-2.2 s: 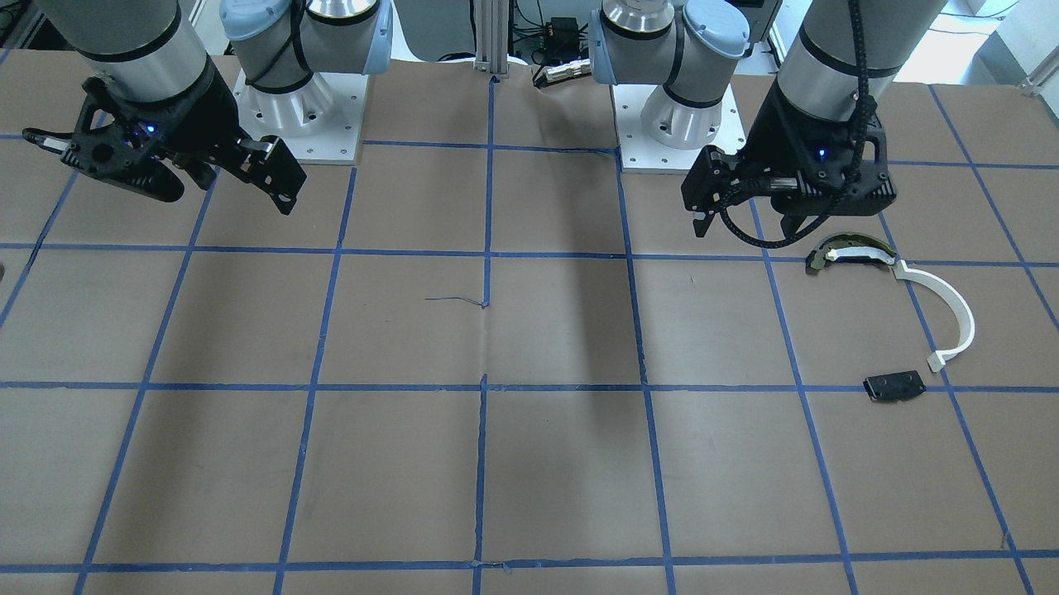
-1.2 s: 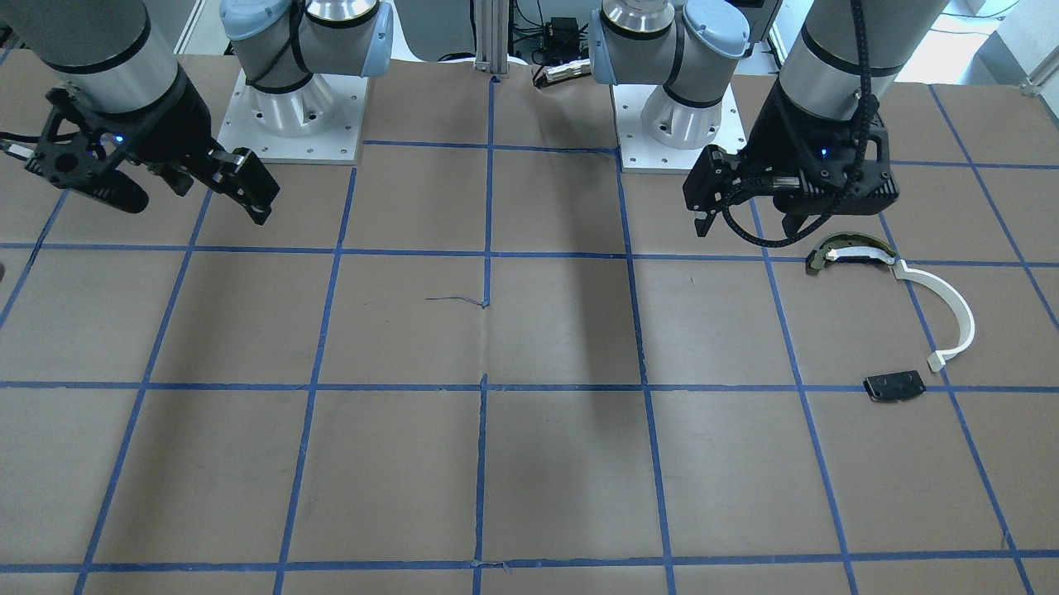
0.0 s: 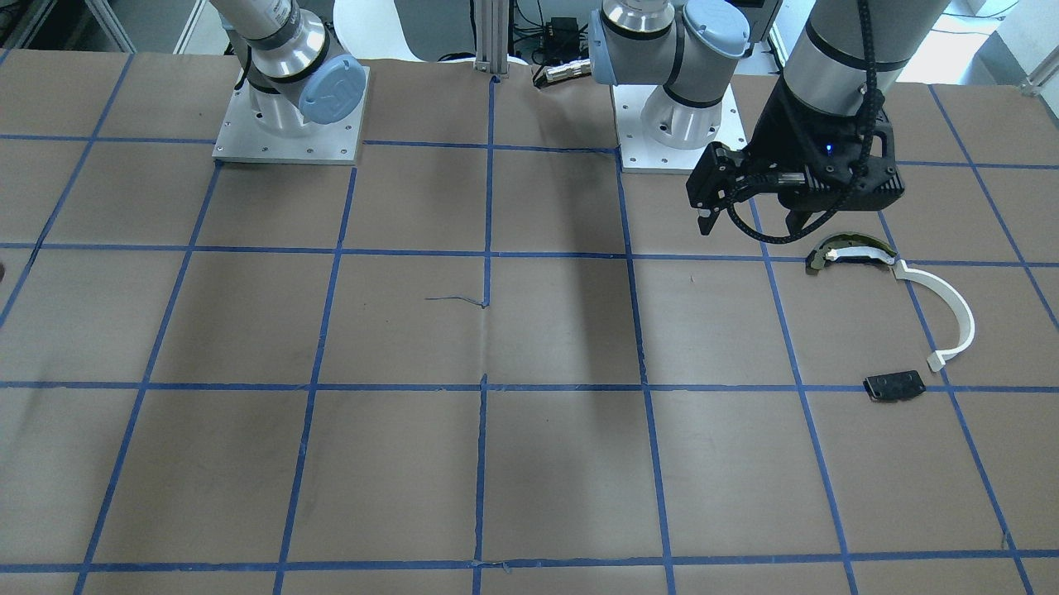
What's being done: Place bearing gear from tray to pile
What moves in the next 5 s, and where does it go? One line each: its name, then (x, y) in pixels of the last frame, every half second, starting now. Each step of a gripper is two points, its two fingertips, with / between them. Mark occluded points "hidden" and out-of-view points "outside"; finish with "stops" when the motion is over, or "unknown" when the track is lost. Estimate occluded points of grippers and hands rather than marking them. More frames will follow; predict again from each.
robot's right gripper: outside outside outside outside outside outside outside outside (205, 371)/(192, 363) (434, 343)/(420, 336) (503, 332)/(491, 326)

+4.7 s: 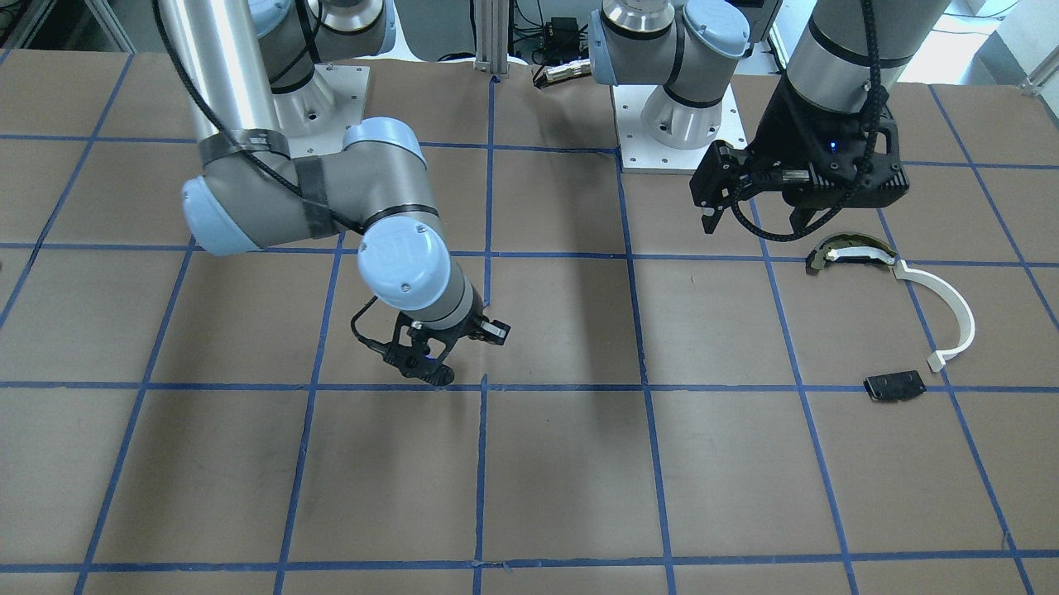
robot's left gripper: (790, 228)/(709, 228) (791, 228)/(711, 229) (777, 231)/(698, 231) (674, 268)/(601, 270) (565, 314)/(500, 315) (515, 327)/(456, 329) (512, 332)/(457, 335) (518, 334)/(466, 337) (504, 339)/(487, 339) (570, 351)/(555, 351) (754, 356)/(739, 354)
robot's right gripper: (474, 334)/(460, 327) (508, 335)/(493, 328) (479, 369)/(437, 346) (252, 404)/(195, 373) (28, 368)/outside outside outside outside outside outside outside

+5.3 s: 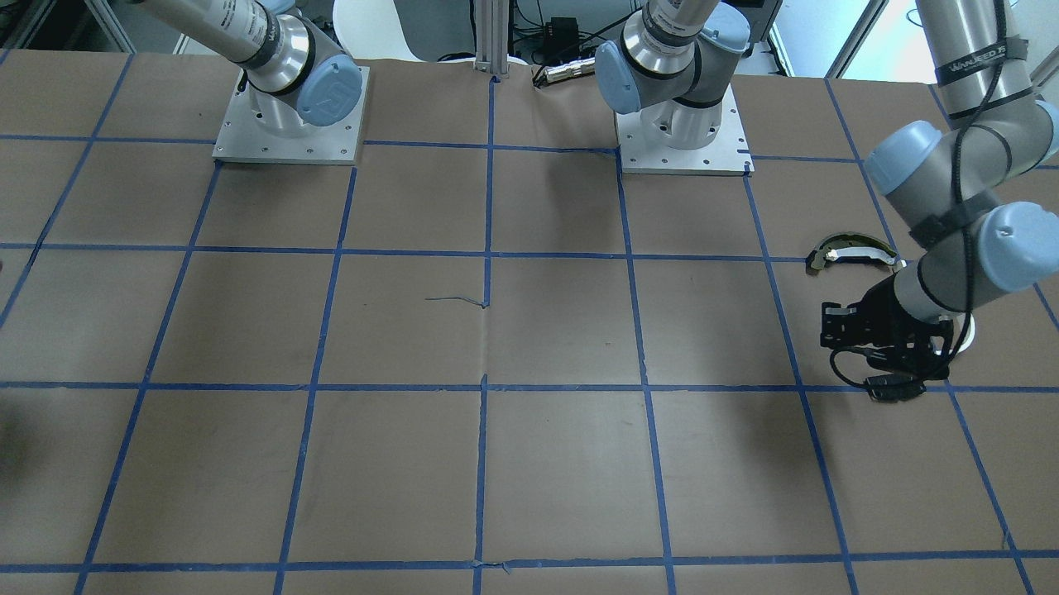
robot's left gripper: (832, 346)/(818, 343) (867, 346)/(854, 344) (880, 345)/(851, 341) (920, 342)/(866, 335) (863, 347)/(805, 347) (711, 341)/(650, 346) (591, 341)/(533, 346) (545, 344)/(490, 349) (537, 344)/(484, 347) (528, 347)/(494, 348) (525, 348)/(507, 348)
robot's right gripper: outside (67, 383)/(52, 377) (353, 374)/(339, 367) (488, 338)/(474, 333) (518, 335)/(490, 325) (433, 379)/(376, 356) (274, 344)/(202, 324) (227, 266)/(148, 243) (244, 252)/(165, 231) (264, 250)/(186, 231) (267, 243)/(189, 225)

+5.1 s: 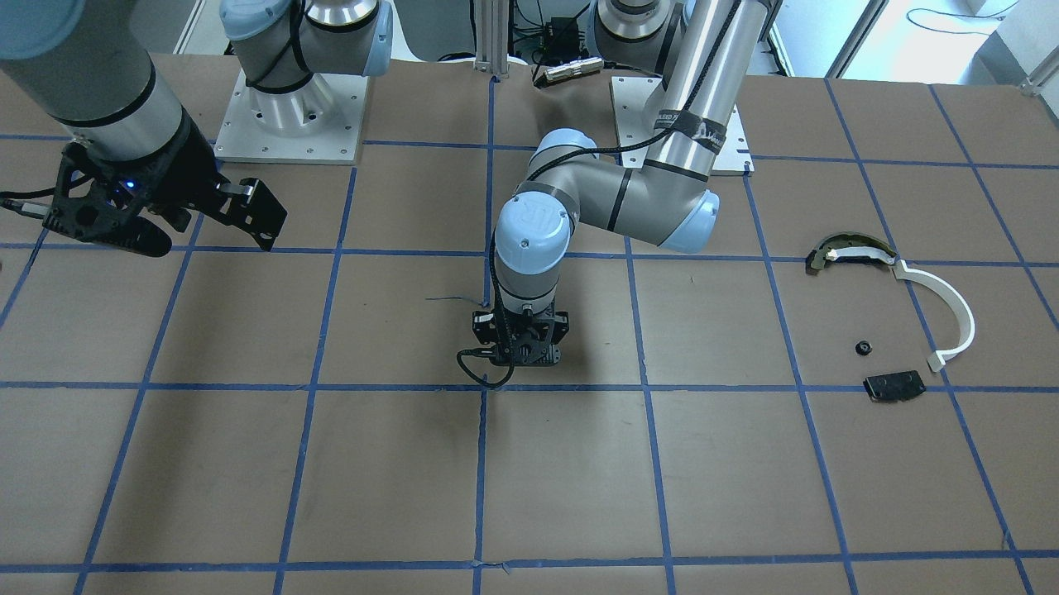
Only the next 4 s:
robot's left gripper: (528, 349)/(510, 349) (645, 354)/(626, 352) (819, 348)/(800, 345) (850, 349)/(833, 347) (852, 354)/(833, 351) (875, 347)/(815, 339) (780, 293)/(711, 293) (741, 237)/(664, 234) (752, 218)/(673, 215)
robot's right gripper: (267, 241)/(189, 223) (268, 231)/(189, 214) (276, 219)/(200, 202) (276, 215)/(198, 203) (277, 212)/(197, 201) stops

